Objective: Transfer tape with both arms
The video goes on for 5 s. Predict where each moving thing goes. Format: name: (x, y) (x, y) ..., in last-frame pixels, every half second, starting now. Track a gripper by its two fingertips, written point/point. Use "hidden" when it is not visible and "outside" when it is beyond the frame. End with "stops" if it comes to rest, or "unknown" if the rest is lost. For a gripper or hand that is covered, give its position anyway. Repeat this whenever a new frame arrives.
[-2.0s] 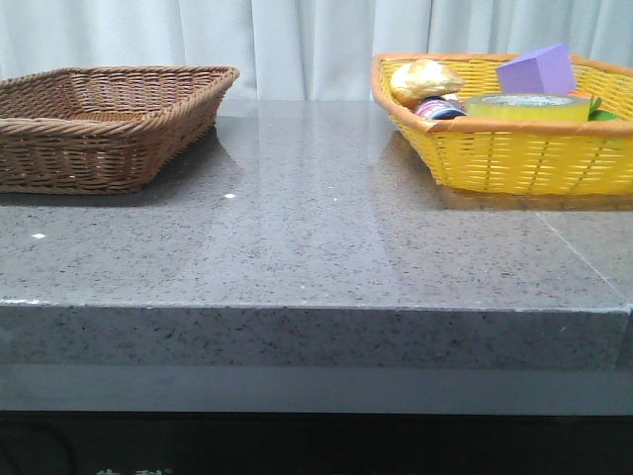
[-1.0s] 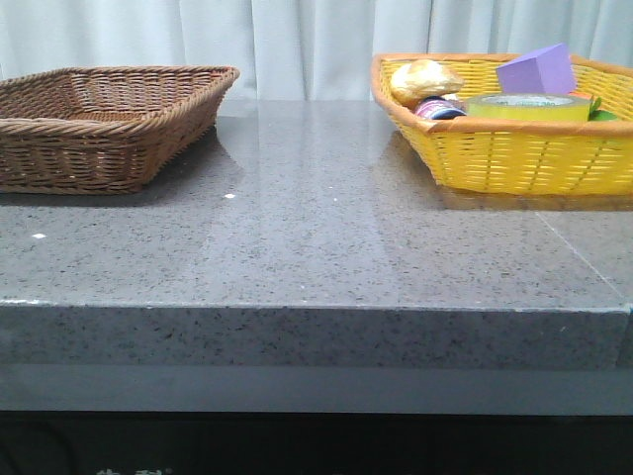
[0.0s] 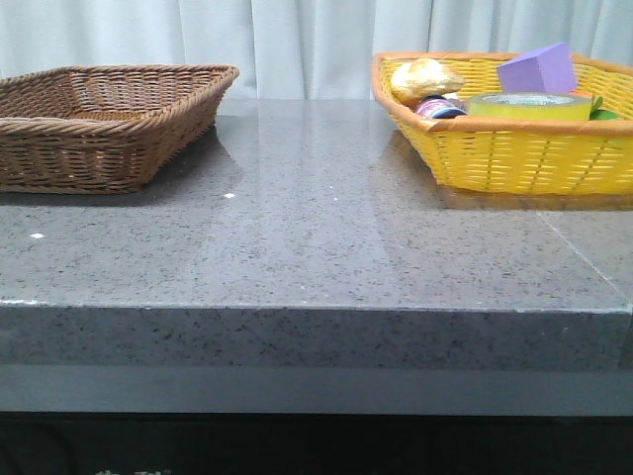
yellow tape roll: (527, 121) (527, 121) (527, 121) (527, 121) (527, 121) (527, 121) hidden hidden hidden (272, 140) (263, 213)
robot's right gripper: outside outside outside outside (585, 10)/outside (552, 94)/(615, 102) (570, 108)/(593, 111) (594, 29)/(619, 33) outside (315, 124)/(342, 123) (298, 150)/(336, 147)

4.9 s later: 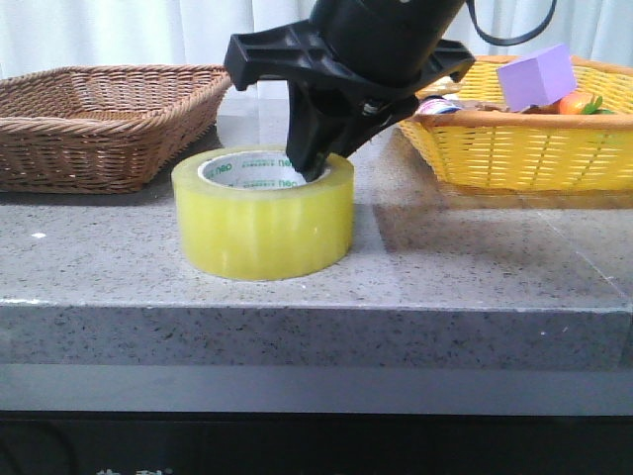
yellow tape roll: (263, 213) (263, 213) (263, 213) (263, 213) (263, 213) (263, 213) (263, 213) (263, 213) (258, 220) (284, 96) (155, 43)
robot's left gripper: outside outside outside outside outside outside (116, 113)/(204, 86) (156, 197)/(240, 179) (189, 192)/(217, 186) (214, 100)/(235, 93) outside
robot's right gripper: (305, 155)/(336, 152) (289, 24)/(329, 28) outside outside stops

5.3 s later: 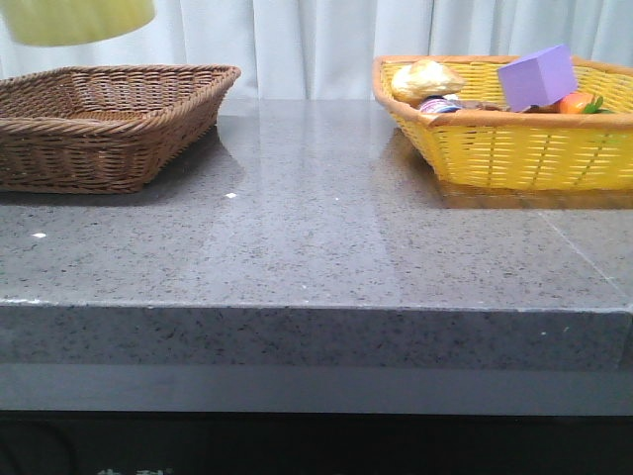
yellow tape roll: (77, 12) (82, 94) (85, 112) stops
robot's left gripper: outside (25, 87)/(46, 85) (8, 31)/(40, 27) outside outside stops

